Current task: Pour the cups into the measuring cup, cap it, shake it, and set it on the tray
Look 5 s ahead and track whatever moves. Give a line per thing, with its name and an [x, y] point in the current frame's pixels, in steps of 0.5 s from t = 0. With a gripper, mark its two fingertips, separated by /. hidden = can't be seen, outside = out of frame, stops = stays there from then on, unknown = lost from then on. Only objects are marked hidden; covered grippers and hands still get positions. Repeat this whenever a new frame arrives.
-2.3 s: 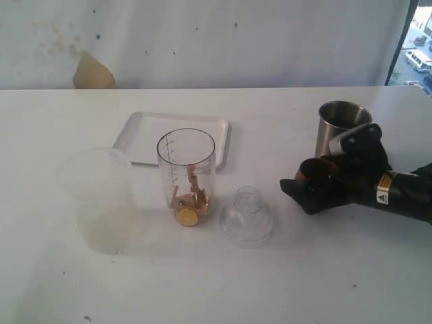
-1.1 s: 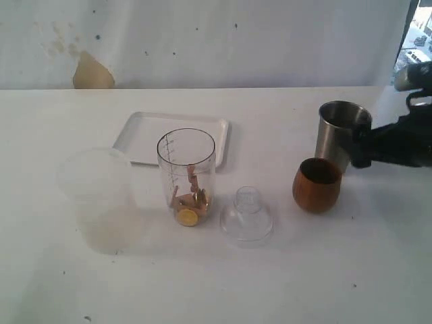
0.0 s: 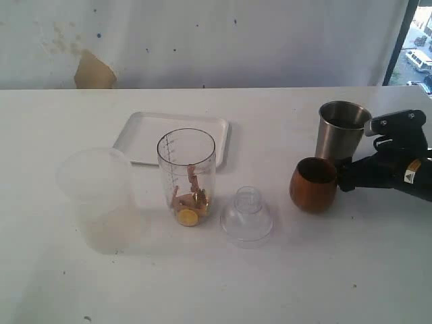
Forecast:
steel cup: [340, 136] [340, 136] [341, 136] [340, 135] [340, 134] [338, 132] [337, 129] [336, 123] [316, 95] [276, 75] [250, 77]
brown wooden cup: [314, 184] [304, 180] [300, 179] [300, 179] [300, 179] [298, 179] [296, 180] stops
robot's right gripper: [330, 164]/[377, 149] [315, 159]/[358, 149] [313, 149]/[355, 139] [310, 146]/[352, 136] [307, 143]/[347, 132] [311, 139]/[339, 133] [309, 141]/[336, 134] [307, 127]/[335, 119] [294, 99]/[321, 91] [238, 82]/[264, 71] [220, 95]/[245, 83]

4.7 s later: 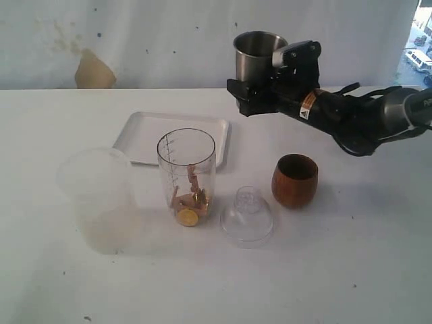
steel cup: [259, 70] [245, 81] [231, 91] [221, 98] [225, 89] [221, 93] [219, 96] [223, 95] [221, 93] stops
robot's right gripper: [228, 84]/[254, 72] [216, 101]/[242, 89] [202, 112]/[226, 96] [198, 115]/[220, 92] [200, 110]/[221, 86] [199, 120]/[216, 93] [199, 126]/[214, 95] [205, 127]/[218, 94] [205, 125]/[217, 91] [209, 133]/[220, 98] [210, 128]/[220, 91]

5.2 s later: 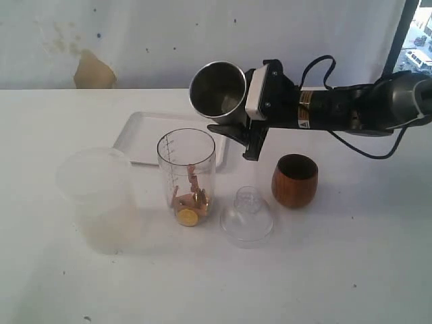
steel cup: [220, 94] [219, 96] [213, 95] [211, 97] [210, 99] [210, 96] [210, 96] [210, 94] [210, 88] [222, 75] [281, 59]
robot's right gripper: [211, 125]/[220, 88] [212, 126]/[220, 87] [206, 124]/[213, 84] [207, 124]/[213, 84] [208, 124]/[212, 84] [208, 118]/[212, 76] [208, 119]/[211, 77] [208, 116]/[211, 74] [208, 114]/[211, 71] [205, 108]/[220, 75] [264, 70]/[289, 55]

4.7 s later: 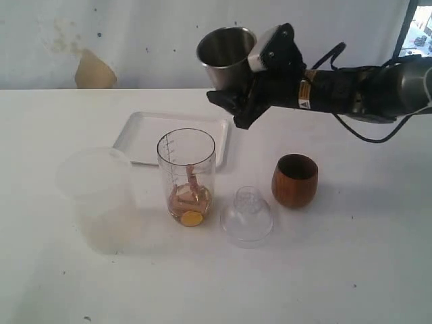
steel cup: [229, 67] [315, 53] [334, 98] [335, 118] [336, 123] stops
robot's right gripper: [214, 92]/[234, 66] [294, 63]/[320, 53] [307, 112]/[331, 100] [306, 131]/[330, 120] [307, 130]/[331, 119] [303, 130]/[330, 119] [302, 131]/[329, 120] [297, 136]/[328, 118] [319, 132]/[350, 115] [326, 145]/[355, 123] [362, 114]/[397, 80]

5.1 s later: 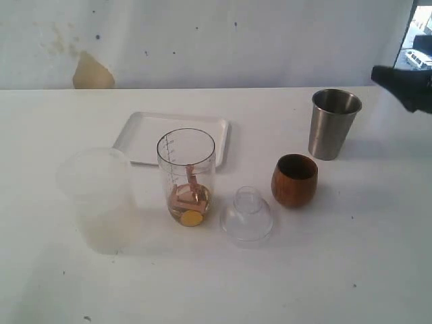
robot's right gripper: [375, 68]/[415, 37] [401, 14]/outside [385, 69]/outside [371, 89]/outside outside outside outside outside outside outside outside

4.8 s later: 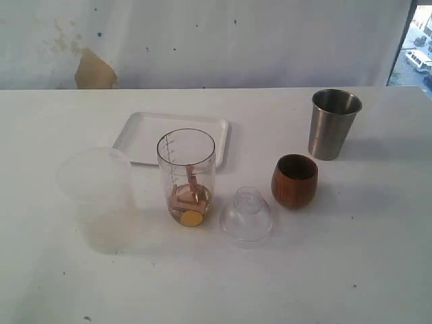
robot's right gripper: outside outside [328, 191]/[388, 160] [252, 222]/[292, 185] [242, 189]/[286, 163] [251, 157]/[283, 141] [254, 144]/[292, 129] [254, 154]/[288, 145] [245, 199]/[272, 184] [235, 202]/[261, 187] [237, 208]/[257, 194]

